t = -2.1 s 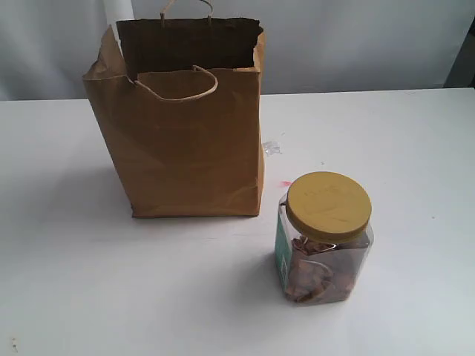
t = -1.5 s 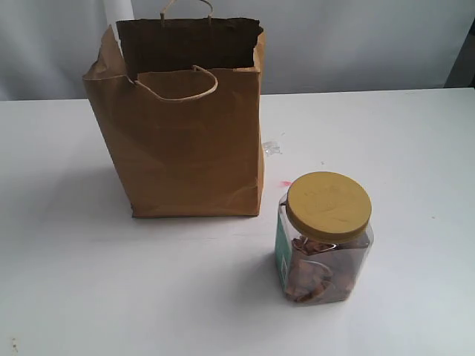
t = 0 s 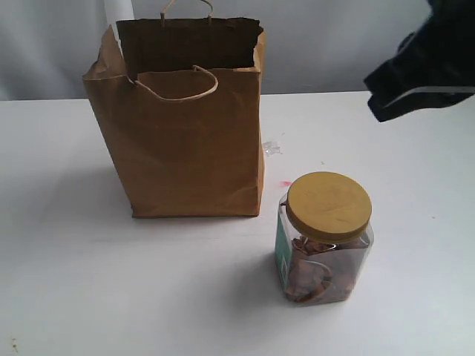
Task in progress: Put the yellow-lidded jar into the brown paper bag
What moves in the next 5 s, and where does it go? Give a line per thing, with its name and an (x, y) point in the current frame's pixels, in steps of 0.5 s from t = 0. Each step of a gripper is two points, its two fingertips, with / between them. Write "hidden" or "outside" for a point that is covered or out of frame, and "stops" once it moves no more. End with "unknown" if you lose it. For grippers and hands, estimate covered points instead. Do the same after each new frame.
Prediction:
yellow-lidded clear jar: (324, 238) (324, 238) (324, 238) (324, 238) (324, 238) (324, 238) (324, 238) (323, 238) (324, 237) (326, 234) (328, 144)
robot's right gripper: (378, 107)/(378, 107) (340, 142)/(340, 142) (308, 156)/(370, 128) (304, 159)/(374, 126) (314, 186)/(391, 161) (291, 202)/(372, 166) (289, 210)/(366, 174) (284, 220)/(358, 184) (285, 223)/(356, 188) (289, 224)/(357, 191) (272, 49)/(364, 24)

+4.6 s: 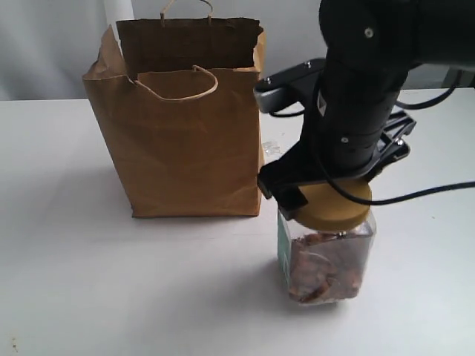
yellow-lidded clear jar: (327, 234) (328, 121) (324, 24) (268, 4) (185, 8) (174, 26) hidden hidden hidden hidden hidden
brown paper bag: (183, 119) (183, 119) (183, 119) (183, 119) (183, 119) (183, 119) (183, 123) (183, 126) (182, 130) stops
robot's right gripper: (289, 214)/(358, 179) (274, 20)/outside outside outside outside outside (143, 61)/(206, 43) (157, 103)/(215, 83) (165, 127)/(220, 106) stops

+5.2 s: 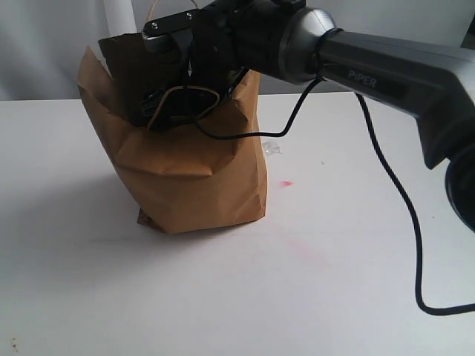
brown paper bag: (180, 133) (179, 135) (183, 130) (186, 121) stops
robot's right gripper: (163, 125)/(218, 104) (163, 134)/(221, 111) (155, 108)/(217, 87) (123, 69)/(196, 58) outside outside (125, 113)/(125, 113) (217, 230)/(217, 230) (232, 249)/(232, 249) (297, 135)/(297, 135) outside

